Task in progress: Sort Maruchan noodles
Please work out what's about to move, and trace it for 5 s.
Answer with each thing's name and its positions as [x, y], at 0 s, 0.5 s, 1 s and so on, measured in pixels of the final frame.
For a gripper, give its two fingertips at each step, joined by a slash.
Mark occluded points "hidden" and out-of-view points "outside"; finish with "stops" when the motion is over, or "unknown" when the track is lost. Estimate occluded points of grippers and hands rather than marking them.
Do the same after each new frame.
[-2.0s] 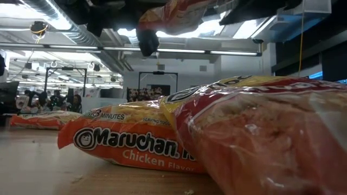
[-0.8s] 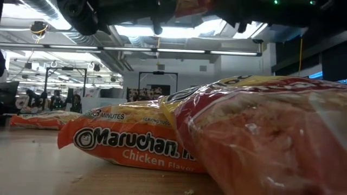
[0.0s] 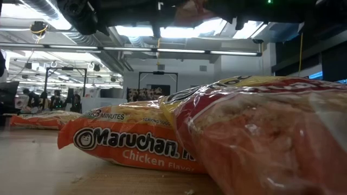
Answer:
dark red roast beef ramen packet: [194, 1] [196, 30] [200, 55] [198, 56] [191, 47] [183, 33] [184, 36] [187, 39] [185, 42] [184, 41] [194, 37]
robot's left gripper: [189, 6]/outside [162, 25]/[162, 13] [159, 25]/[159, 13] [168, 47]/[170, 32] [170, 43]/[170, 23] [177, 45]/[176, 27] [177, 42]/[176, 32] [176, 44]/[176, 35] [176, 46]/[176, 37] [176, 46]/[176, 37] [165, 34]/[165, 24]
robot's right gripper: [203, 5]/[203, 6] [208, 36]/[208, 36] [214, 55]/[214, 55] [213, 55]/[213, 55] [206, 45]/[206, 45] [200, 33]/[200, 34] [200, 31]/[199, 33] [196, 6]/[194, 22] [181, 34]/[180, 44] [182, 40]/[182, 42] [197, 35]/[197, 36]

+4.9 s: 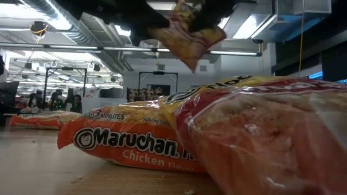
dark red roast beef ramen packet: [188, 35] [219, 43] [239, 61] [253, 84] hidden hidden hidden hidden hidden hidden hidden
robot's left gripper: [168, 34]/[168, 24] [159, 44]/[158, 35] [158, 40]/[157, 29] [159, 38]/[158, 27] [160, 37]/[159, 26] [160, 36]/[160, 26] [161, 36]/[160, 25] [161, 36]/[160, 25] [162, 33]/[161, 21] [166, 44]/[165, 33] [176, 65]/[176, 55]
robot's right gripper: [192, 34]/[192, 35] [220, 42]/[220, 42] [240, 60]/[240, 60] [253, 82]/[253, 82] [251, 95]/[251, 95] [253, 99]/[253, 99] [251, 109]/[251, 109] [257, 101]/[255, 98] [243, 79]/[244, 79] [228, 65]/[225, 68] [245, 53]/[235, 63]

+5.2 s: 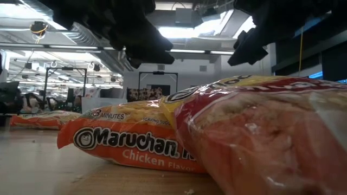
dark red roast beef ramen packet: [268, 138] [268, 138] [268, 138] [267, 137] [263, 133] [254, 126] [255, 115] [228, 81] [207, 44] [190, 12] [189, 7]
robot's left gripper: [173, 59]/[172, 47] [162, 15]/outside [143, 10]/outside [160, 84]/outside [177, 103]/[172, 47] [177, 98]/[171, 39] [156, 27]/outside outside outside outside outside
robot's right gripper: [243, 51]/[232, 64] [304, 67]/[271, 106] outside/[346, 154] outside/[340, 175] [333, 52]/[297, 137] [286, 71]/[279, 101] [336, 65]/[320, 92] outside/[332, 8] outside outside outside

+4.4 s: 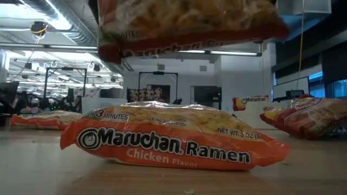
dark red roast beef ramen packet: [190, 14] [189, 8] [188, 3] [187, 0] hidden hidden hidden [136, 0] [136, 4] [136, 11] [139, 13]
robot's left gripper: outside outside outside outside outside outside outside [138, 3]/outside [146, 28]/[142, 16] [142, 36]/[138, 25] [140, 35]/[136, 22]
robot's right gripper: outside outside outside outside outside outside outside outside outside outside/[142, 16] [142, 1]/[143, 7]

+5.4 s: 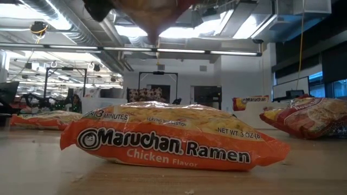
dark red roast beef ramen packet: [152, 0] [195, 28] [231, 41] [256, 63] [262, 82] [265, 99] [264, 107] stops
robot's left gripper: outside outside [120, 8]/outside [139, 25]/[134, 14] [145, 31]/[142, 22] [146, 31]/[143, 23] [147, 28]/[144, 19] [148, 27]/[145, 18] [152, 23]/[151, 14] [163, 45]/[163, 40] [162, 51]/[160, 44]
robot's right gripper: outside [204, 18]/[203, 20] [236, 41]/[235, 41] [261, 63]/[260, 63] [264, 85]/[263, 84] [269, 101]/[269, 101] [266, 107]/[264, 106] [259, 93]/[257, 91] [268, 70]/[268, 72] [280, 63]/[279, 68] [287, 84]/[288, 88]

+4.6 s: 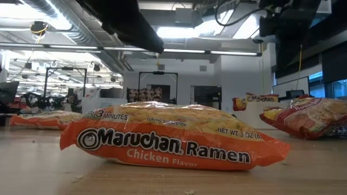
dark red roast beef ramen packet: [307, 117] [307, 117] [307, 117] [304, 116] [293, 113] [262, 100] [253, 88] [241, 67] [229, 53] [228, 55] [226, 58]
robot's left gripper: [163, 49]/[162, 44] [162, 51]/[160, 44] [162, 51]/[160, 44] [162, 50]/[160, 44] [163, 51]/[162, 44] [168, 54]/[170, 46] [179, 62]/[185, 53] [196, 76]/[206, 69] [213, 61]/[223, 49] [215, 62]/[222, 54] [217, 59]/[219, 56]
robot's right gripper: [277, 67]/[277, 72] [289, 86]/[291, 92] [303, 98]/[307, 110] [301, 104]/[301, 108] [284, 95]/[284, 95] [261, 82]/[261, 82] [250, 58]/[250, 58] [237, 27]/[237, 27] [230, 22]/[230, 22] [226, 21]/[226, 21] [226, 20]/[226, 22]

